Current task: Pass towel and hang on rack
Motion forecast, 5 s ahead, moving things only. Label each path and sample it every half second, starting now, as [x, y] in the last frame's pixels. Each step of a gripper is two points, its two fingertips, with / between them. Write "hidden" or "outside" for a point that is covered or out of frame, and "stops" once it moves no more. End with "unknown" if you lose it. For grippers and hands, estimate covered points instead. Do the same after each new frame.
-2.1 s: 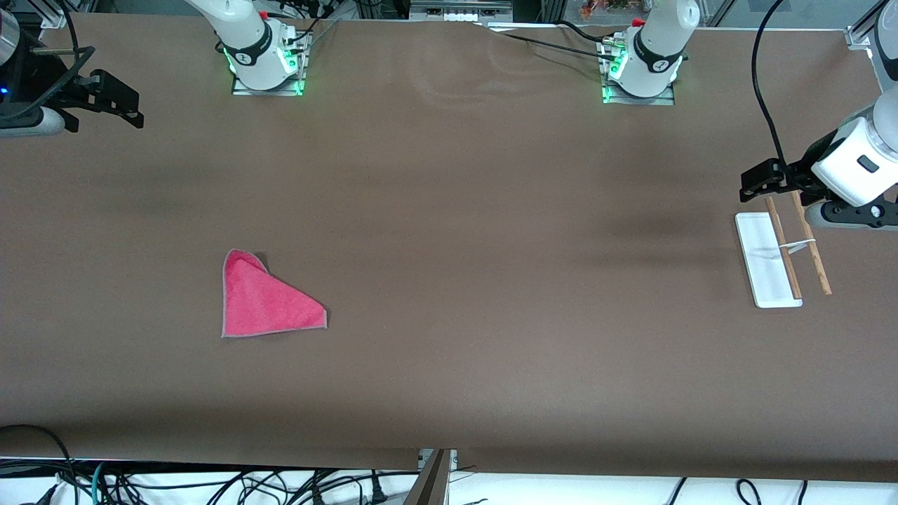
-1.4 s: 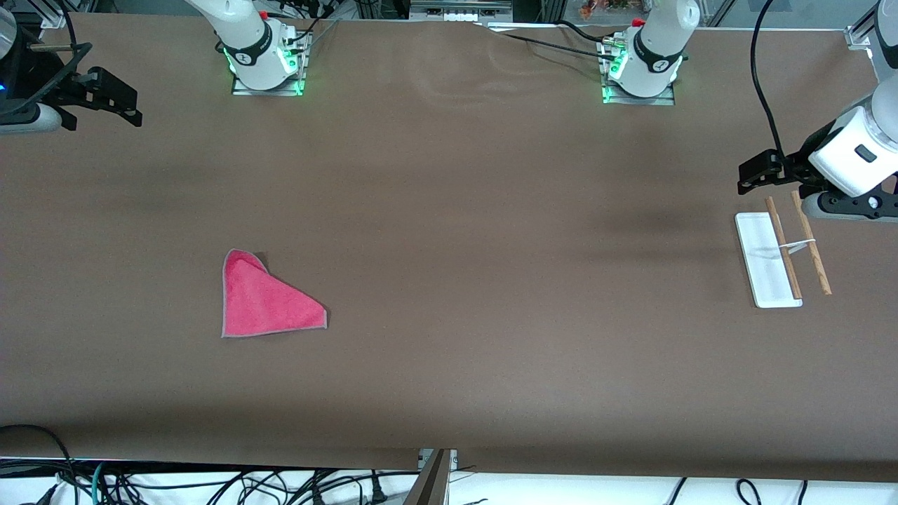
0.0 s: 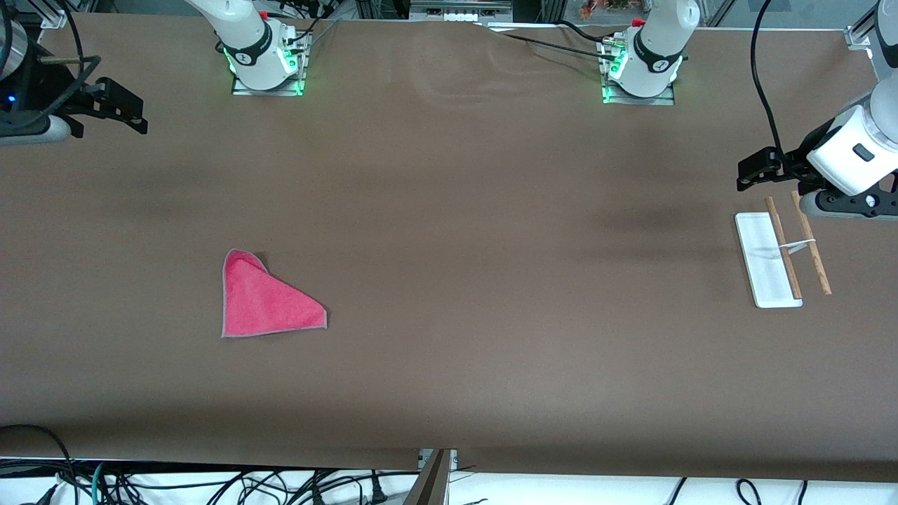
pink and gray towel: [265, 300] [265, 300] [265, 300] [265, 300] [265, 300] [265, 300] [265, 300] [265, 300] [267, 298] [286, 273] [352, 231]
robot's right gripper: [84, 132]/[143, 129] [107, 157]/[161, 155] [136, 190]/[184, 190] [164, 219]/[204, 229] [193, 234]/[226, 253] [207, 240]/[237, 260] [219, 243]/[245, 261] [228, 248]/[240, 256] [237, 250]/[237, 250] [250, 237]/[251, 237] [325, 202]/[326, 202]

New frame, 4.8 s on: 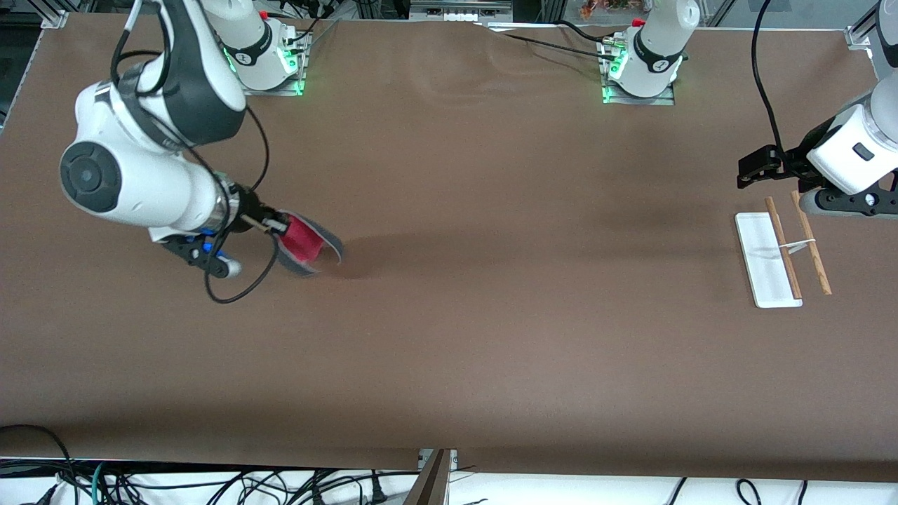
pink and gray towel: [309, 244] [405, 216] [459, 197] [516, 184] [507, 190] [528, 178] [520, 179] [525, 177] [524, 170] [525, 164] [530, 161]
robot's left gripper: [740, 182]/[796, 186] [714, 177]/[769, 184] [659, 165]/[706, 186] [615, 152]/[643, 193] [577, 148]/[585, 197] [564, 152]/[560, 202] [559, 187]/[549, 233] [550, 191]/[539, 238] [535, 176]/[522, 222] [539, 180]/[533, 197] [541, 187]/[541, 188]
robot's right gripper: [284, 218]/[285, 219] [383, 179]/[384, 180] [460, 159]/[461, 159] [510, 146]/[510, 146] [522, 143]/[523, 144] [535, 131]/[535, 132] stops

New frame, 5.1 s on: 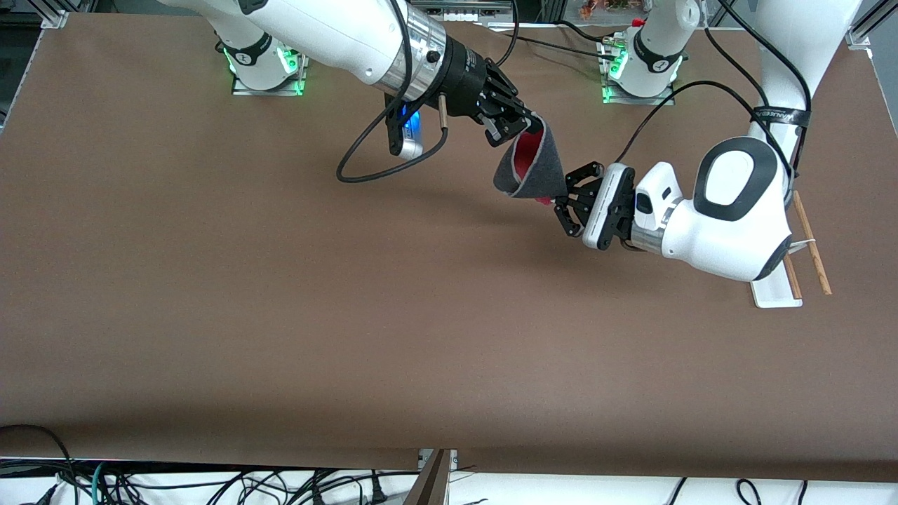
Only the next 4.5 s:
pink and gray towel: [530, 161] [573, 209] [628, 221] [745, 232] [804, 241] [801, 240] stops
robot's left gripper: [543, 186]/[542, 188] [573, 186]/[572, 187] [650, 193]/[649, 194] [783, 208]/[783, 210] [826, 222]/[826, 223] [825, 223]/[826, 226] [837, 214]/[845, 241] [874, 220]/[891, 257] [865, 226]/[896, 267] [810, 234]/[850, 270]
robot's right gripper: [538, 127]/[539, 128] [532, 113]/[541, 144] [472, 134]/[480, 187] [337, 150]/[361, 187] [195, 146]/[244, 157] [98, 163]/[154, 162] [104, 166]/[159, 164] [102, 168]/[159, 167] [85, 168]/[144, 167] [92, 167]/[150, 166]

